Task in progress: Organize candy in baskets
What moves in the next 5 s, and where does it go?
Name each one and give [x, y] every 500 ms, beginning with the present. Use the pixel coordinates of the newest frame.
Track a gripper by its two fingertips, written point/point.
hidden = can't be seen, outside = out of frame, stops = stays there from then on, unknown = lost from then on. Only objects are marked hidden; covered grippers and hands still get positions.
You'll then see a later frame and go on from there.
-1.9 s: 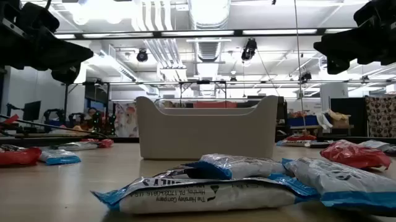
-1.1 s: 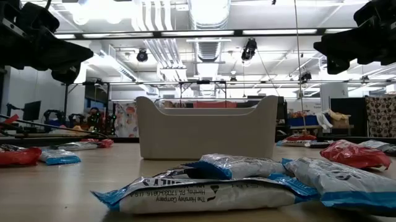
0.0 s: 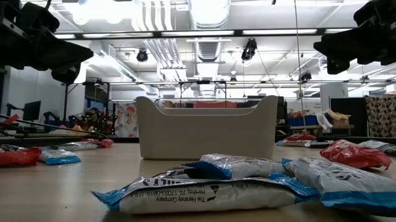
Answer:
robot's left gripper: [90, 54]/[90, 54] [91, 28]/[90, 28] [87, 2]/[87, 2] [88, 4]/[88, 4] [92, 8]/[92, 7] outside outside outside [96, 2]/[95, 2] stops
robot's right gripper: [320, 52]/[314, 56] [320, 52]/[314, 56] [309, 58]/[307, 63] [305, 66]/[305, 73] [305, 56]/[305, 64] [340, 92]/[345, 96] [371, 99]/[360, 101] [343, 108]/[324, 105] [355, 141]/[333, 136] [347, 151]/[334, 147] [343, 146]/[343, 146]

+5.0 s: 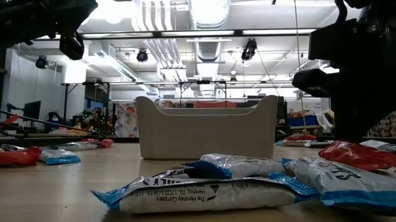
red snack packet: [358, 155] [359, 155] [359, 155] [342, 154] [325, 154] [302, 64] [270, 44] [233, 71] [220, 90] hidden hidden
robot's left gripper: [96, 3]/[96, 3] [96, 3]/[96, 3] [100, 9]/[99, 8] [100, 9]/[100, 9] [100, 9]/[100, 9] [100, 9]/[100, 9] [102, 13]/[102, 12] [114, 20]/[114, 20] [99, 80]/[99, 80] [86, 98]/[86, 98] [66, 115]/[67, 114]
robot's right gripper: [343, 146]/[343, 146] [347, 121]/[344, 120] [362, 122]/[326, 116] [368, 167]/[333, 157] [350, 154]/[349, 154] [339, 104]/[339, 104] [258, 39]/[258, 39] [241, 79]/[241, 79] [228, 90]/[228, 90] [226, 91]/[227, 89] [226, 78]/[228, 77]

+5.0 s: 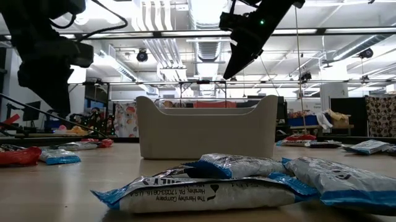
white and blue candy packet: [74, 146] [74, 146] [74, 146] [76, 146] [94, 110] [117, 79] [166, 68] [196, 82] [196, 99] [196, 99] hidden
robot's left gripper: [66, 115]/[67, 114] [72, 128]/[77, 130] [70, 139]/[73, 143] [71, 144]/[73, 146] [76, 132]/[76, 132] [118, 57]/[118, 57] [174, 37]/[174, 37] [190, 82]/[190, 82] [190, 98]/[190, 98] [190, 98]/[190, 98] [185, 98]/[187, 97]
robot's right gripper: [226, 78]/[228, 77] [226, 77]/[228, 76] [227, 77]/[228, 76] [227, 77]/[228, 77] [228, 72]/[230, 72] [239, 27]/[239, 32] [272, 1]/[269, 14] [305, 11]/[300, 25] [313, 24]/[307, 36] [313, 25]/[307, 37] [310, 26]/[306, 38]

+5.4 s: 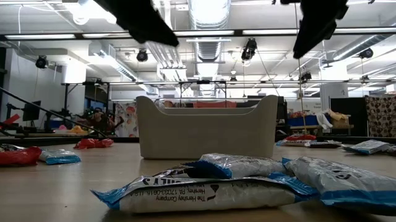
dark candy bar: [323, 145] [323, 145] [323, 145] [323, 145] [323, 145] [323, 145] [322, 145] [300, 116] [271, 88] [227, 74] [218, 90]
robot's left gripper: [176, 42]/[174, 39] [151, 27]/[150, 24] [141, 31]/[140, 29] [136, 38]/[136, 37] stops
robot's right gripper: [297, 54]/[296, 59] [294, 69]/[297, 70] [303, 89]/[308, 89] [333, 118]/[336, 119] [326, 133]/[328, 132] [326, 141]/[328, 140] [333, 153]/[334, 151] [327, 135]/[327, 135] [271, 88]/[271, 88] [226, 77]/[226, 77] [220, 95]/[220, 95]

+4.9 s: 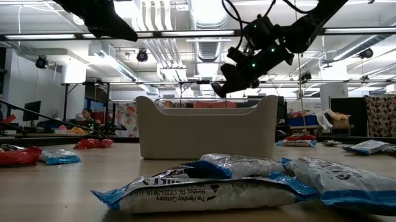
small red candy packet: [87, 144] [87, 144] [87, 144] [87, 144] [87, 144] [87, 144] [87, 144] [87, 144] [86, 143] [115, 111] [152, 72]
robot's left gripper: [136, 38]/[136, 37] [138, 34]/[139, 32] [142, 31]/[143, 29] [118, 72]/[118, 70] [100, 93]/[102, 92] [95, 117]/[99, 116] [81, 137]/[95, 139] [79, 144]/[89, 147] [82, 145]/[85, 145] [88, 129]/[91, 129] [138, 86]/[140, 85]
robot's right gripper: [220, 93]/[220, 93] [220, 95]/[220, 95] [218, 97]/[221, 98] [224, 84]/[228, 85] [235, 80]/[238, 81] [235, 86]/[238, 87] stops

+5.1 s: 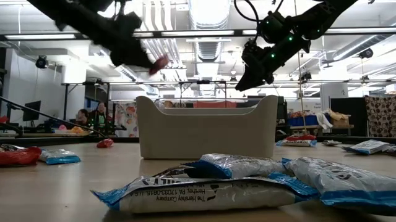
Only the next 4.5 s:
small red candy packet: [159, 64] [190, 70] [199, 101] hidden hidden hidden hidden hidden hidden hidden
white and blue candy packet: [368, 147] [368, 147] [368, 147] [368, 147] [368, 147] [368, 147] [367, 147] [366, 147] [359, 145] [346, 120]
robot's left gripper: [157, 67]/[157, 66] [187, 74]/[188, 73] [193, 92]/[195, 91] [187, 88]/[188, 86] [165, 76]/[165, 74] [147, 57]/[146, 53] [143, 53]/[143, 49] [142, 57]/[142, 54] [143, 57]/[142, 54] [146, 49]/[145, 46]
robot's right gripper: [236, 89]/[239, 90] [240, 93]/[242, 93] [239, 92]/[243, 93] [244, 90]/[247, 92] [252, 83]/[255, 89] [323, 91]/[326, 96] [382, 113]/[365, 114] [385, 146]/[365, 140] [368, 152]/[356, 148] [349, 124]/[349, 124]

